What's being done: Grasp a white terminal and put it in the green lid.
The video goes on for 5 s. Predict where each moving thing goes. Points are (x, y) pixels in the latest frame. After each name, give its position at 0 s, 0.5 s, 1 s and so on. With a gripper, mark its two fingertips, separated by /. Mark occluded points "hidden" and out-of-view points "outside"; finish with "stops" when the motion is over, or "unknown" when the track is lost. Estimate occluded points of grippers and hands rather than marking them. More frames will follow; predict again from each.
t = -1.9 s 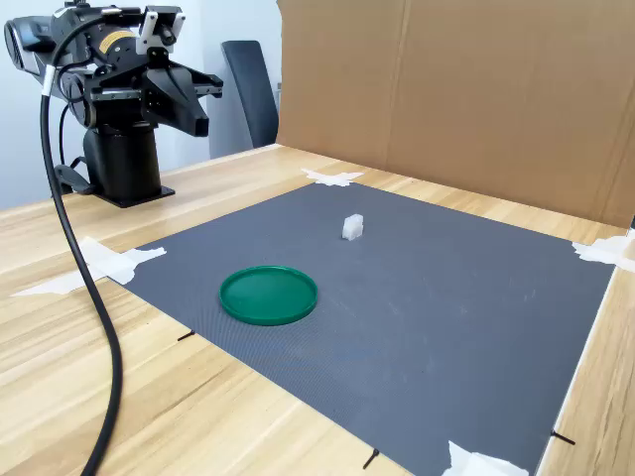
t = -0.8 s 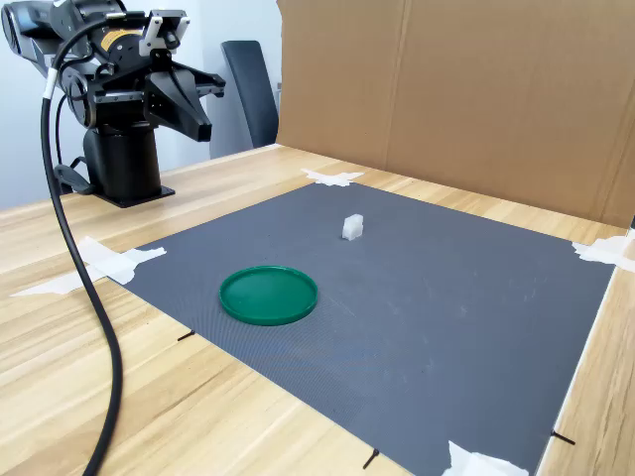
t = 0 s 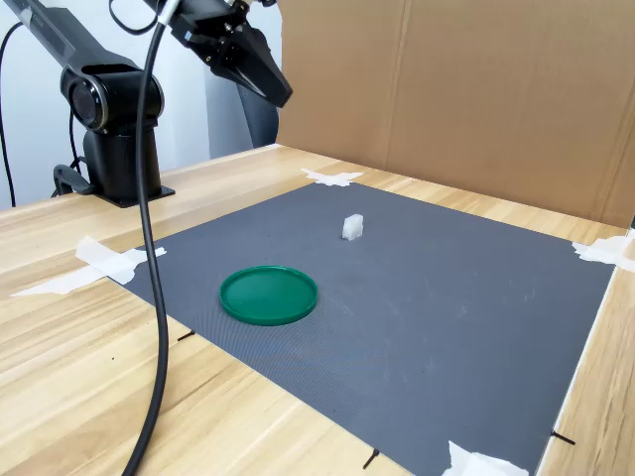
black gripper: (287, 97)/(285, 99) (287, 87)/(287, 88) (287, 76)/(289, 77) (291, 98)/(294, 99) (301, 114)/(323, 114) (320, 135)/(355, 139) (325, 156)/(361, 163) (334, 175)/(370, 180) (342, 197)/(379, 202) (341, 213)/(375, 219) (338, 219)/(371, 228)

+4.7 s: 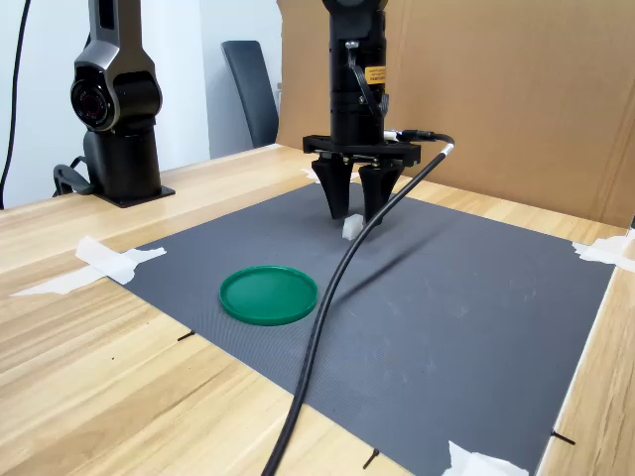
white terminal: (352, 227) (352, 227) (352, 227) (353, 226) (374, 200) (338, 195) (267, 231) (261, 251) (256, 274) stops
black gripper: (339, 216)/(373, 224) (338, 221)/(370, 230) (336, 226)/(367, 237) (345, 229)/(362, 235) (368, 203)/(383, 206) (336, 200)/(347, 205) (269, 234)/(274, 241) (263, 249)/(268, 258) (267, 238)/(276, 255) (293, 172)/(303, 186) (247, 106)/(250, 114)

